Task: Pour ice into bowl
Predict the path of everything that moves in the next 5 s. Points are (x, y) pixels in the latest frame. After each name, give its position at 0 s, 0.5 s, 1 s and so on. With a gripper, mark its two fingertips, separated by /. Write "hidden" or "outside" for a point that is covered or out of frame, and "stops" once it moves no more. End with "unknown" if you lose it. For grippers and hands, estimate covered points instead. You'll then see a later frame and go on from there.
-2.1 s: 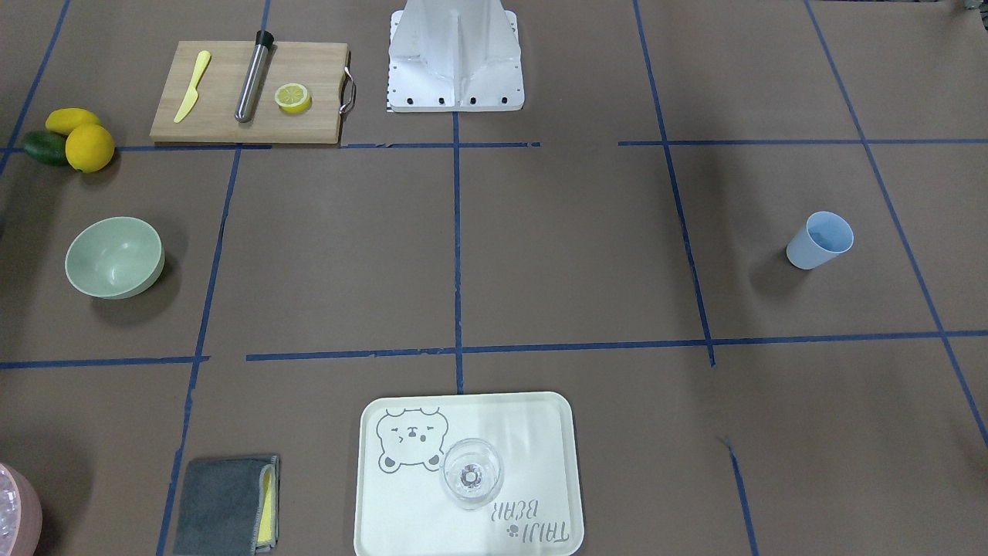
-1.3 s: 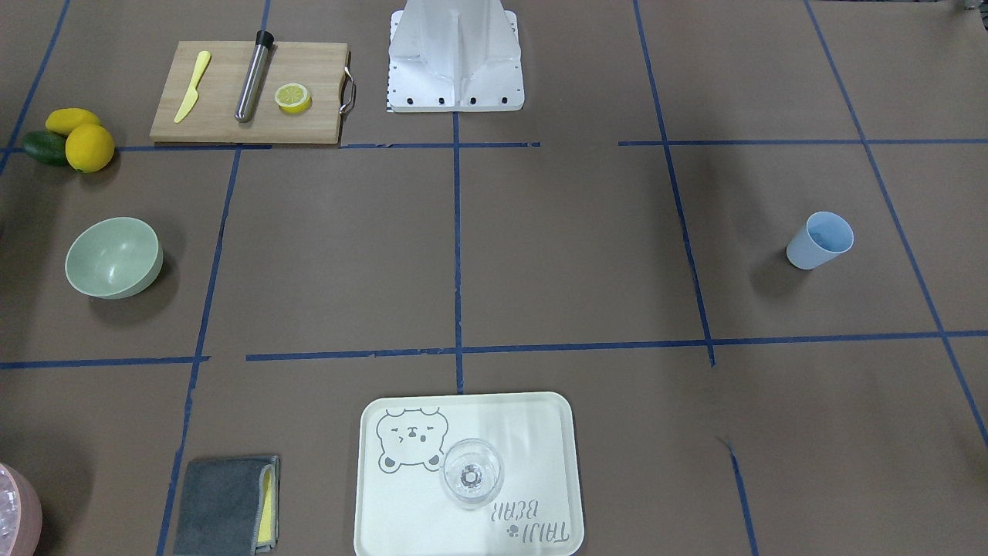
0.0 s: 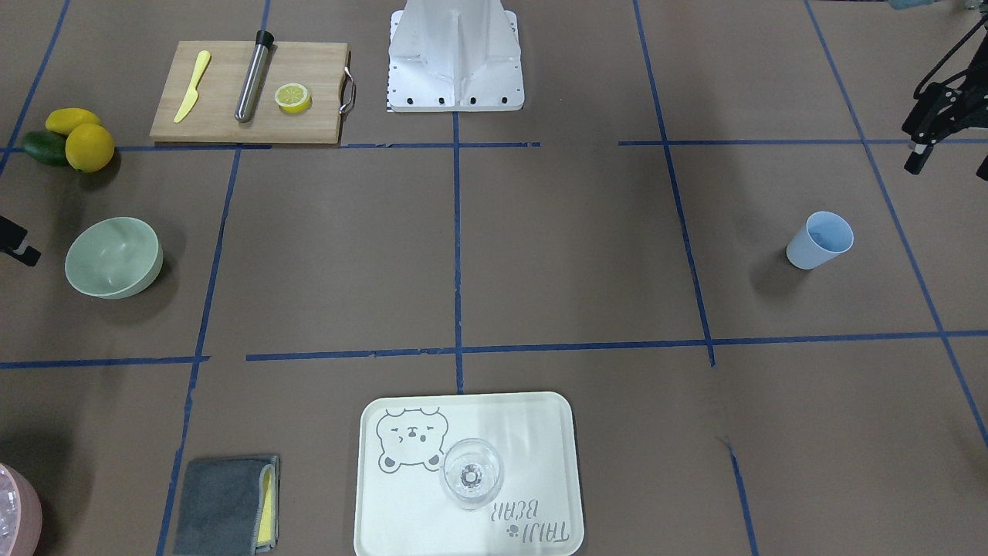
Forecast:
pale green bowl: (114, 258) (114, 258) (114, 258) (118, 249) (123, 236) (158, 240) (240, 232) (334, 219) (396, 206) (422, 202) (433, 202)
robot's left gripper: (983, 179)/(916, 173) (960, 176)/(895, 171) (967, 168)/(901, 162) (953, 168)/(889, 163) (907, 174)/(848, 171) (857, 181)/(806, 183) (844, 191)/(797, 195) (831, 211)/(784, 215) (837, 219)/(789, 225) (827, 233)/(780, 240) (849, 241)/(803, 250)
robot's right gripper: (33, 263)/outside (85, 249)/(32, 249) (99, 253)/(46, 252) (88, 256)/(72, 256) (94, 242)/(91, 242) (117, 243)/(115, 244) (209, 235)/(206, 235) (312, 219)/(310, 219) (366, 206)/(363, 206) (394, 202)/(391, 201) (406, 203)/(403, 203)

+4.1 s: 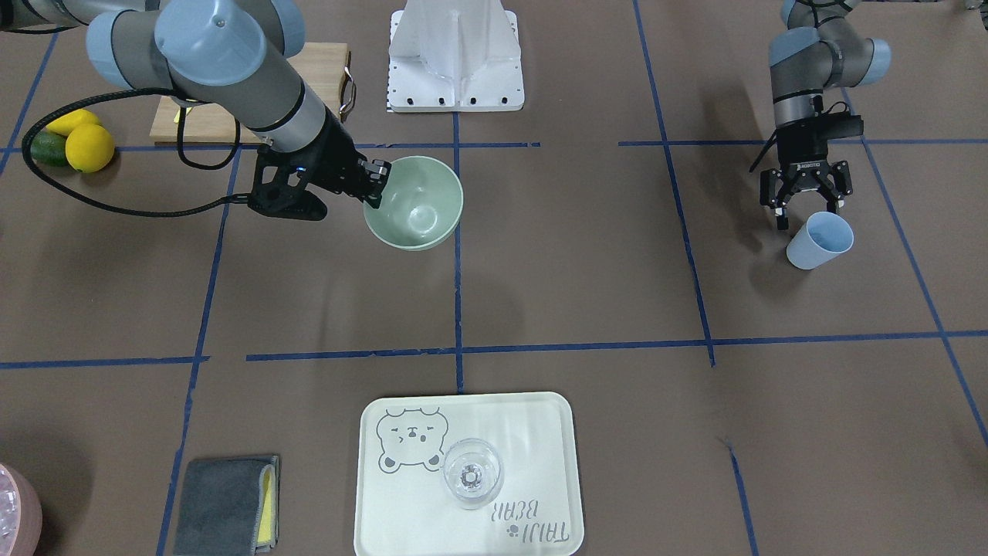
pale green bowl: (414, 202) (425, 202) (436, 202) (450, 203) (477, 211) (504, 219) (528, 225) (543, 227) (559, 229) stops
light blue cup: (820, 241) (824, 243) (827, 244) (831, 246) (835, 252) (840, 257) (839, 260) (827, 259) (815, 257) (755, 236) (675, 207)
ice cubes: hidden hidden hidden hidden hidden hidden (841, 264) (828, 262) (816, 260) (755, 238) (675, 208)
robot's left gripper: (832, 224)/(784, 230) (833, 235)/(786, 243) (848, 243)/(802, 252) (841, 253)/(795, 262) (850, 257)/(804, 267) (850, 269)/(814, 276) (861, 281)/(818, 284) (863, 283)/(816, 283) (845, 283)/(795, 281) (765, 263)/(717, 261) (699, 230)/(655, 233)
robot's right gripper: (377, 203)/(374, 203) (399, 202)/(396, 201) (407, 203)/(404, 203) (409, 203)/(407, 203) (415, 202)/(413, 202) (449, 214)/(446, 214) (492, 226)/(490, 226) (520, 230)/(517, 230) (542, 229)/(515, 228) (514, 233)/(461, 231) (421, 244)/(367, 243)

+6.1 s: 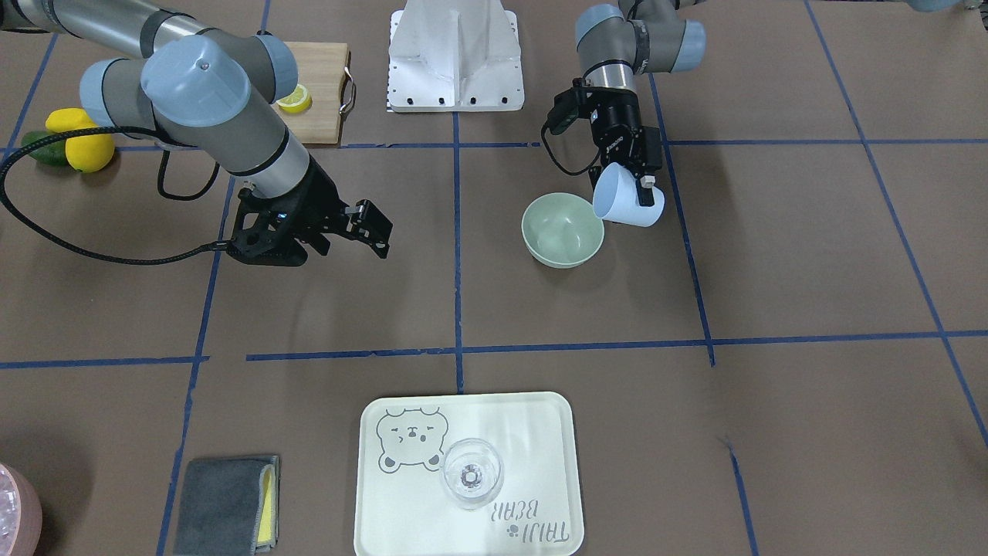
light blue cup: (627, 196) (626, 193) (625, 191) (630, 185) (637, 177) (644, 169) (661, 179) (691, 189) (737, 196) (783, 204) (805, 216)
robot's left gripper: (646, 208)/(621, 223) (633, 203)/(623, 218) (628, 200)/(631, 214) (627, 197)/(635, 212) (627, 191)/(633, 207) (650, 175)/(641, 196) (676, 186)/(654, 200) (719, 208)/(685, 207) (798, 207)/(753, 203) (814, 223)/(774, 219) (814, 238)/(778, 237)
robot's right gripper: (384, 253)/(330, 251) (381, 253)/(327, 251) (382, 252)/(329, 250) (379, 252)/(325, 250) (382, 252)/(329, 250) (405, 248)/(352, 246) (439, 244)/(386, 242) (451, 239)/(398, 237) (491, 234)/(438, 231) (528, 217)/(477, 215) (549, 226)/(499, 223)

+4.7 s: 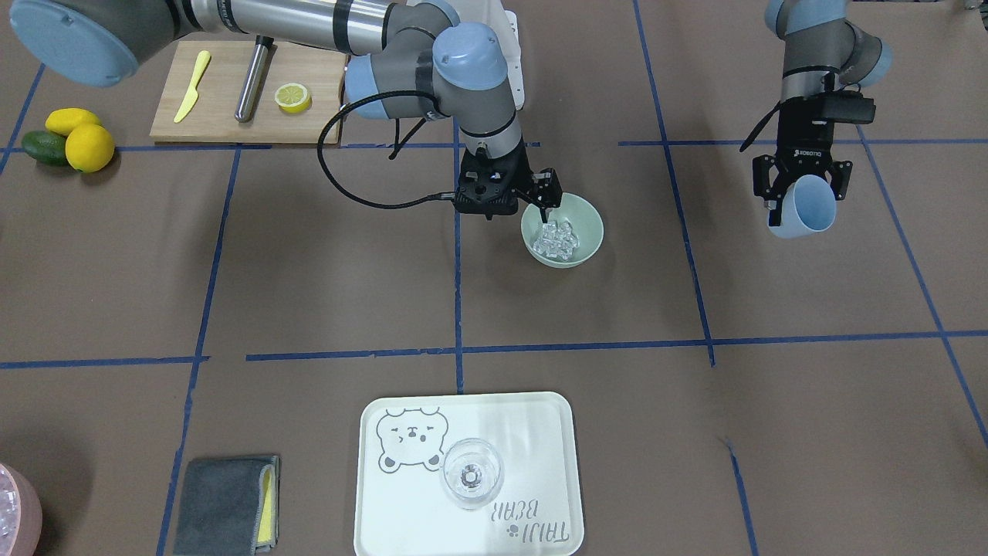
pale green bowl: (563, 230) (563, 230) (568, 228) (572, 227) (575, 226) (560, 224) (519, 219) (435, 220) (295, 230) (154, 240) (91, 246)
light blue cup: (803, 207) (807, 223) (811, 229) stops
ice cubes: (556, 239) (556, 239) (560, 237) (567, 235) (574, 234) (561, 231) (522, 225) (442, 227) (307, 236) (172, 246) (111, 252)
robot's left gripper: (815, 230)/(776, 227) (818, 244)/(782, 244) (822, 250)/(787, 250) (826, 253)/(792, 255) (836, 247)/(788, 249) (841, 237)/(790, 238) (843, 226)/(789, 223) (874, 245)/(811, 241) (971, 274)/(893, 270) outside/(955, 257) outside/(961, 256)
robot's right gripper: (541, 219)/(491, 217) (550, 228)/(502, 225) (537, 227)/(520, 226) (537, 223)/(535, 223) (538, 226)/(535, 225) (534, 229)/(531, 229) (506, 224)/(504, 224) (409, 224)/(406, 224) (256, 246)/(253, 247) (85, 255)/(82, 255) (51, 251)/(48, 251)

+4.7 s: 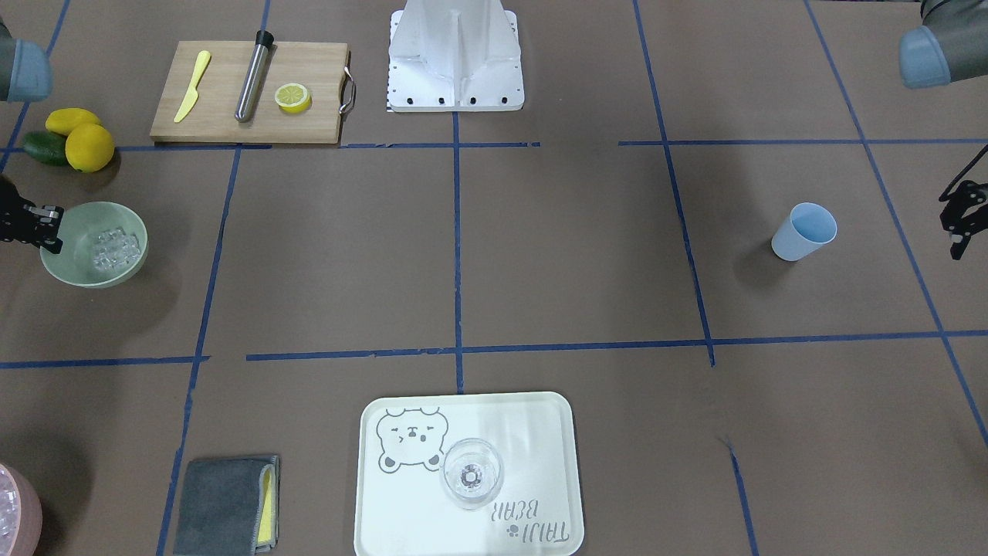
robot's left gripper: outside/(958, 256) outside/(962, 257) outside/(960, 256) outside/(975, 239) outside outside outside outside outside stops
robot's right gripper: (59, 250)/(56, 250) (55, 254)/(44, 254) (38, 256)/outside outside outside outside outside outside outside stops

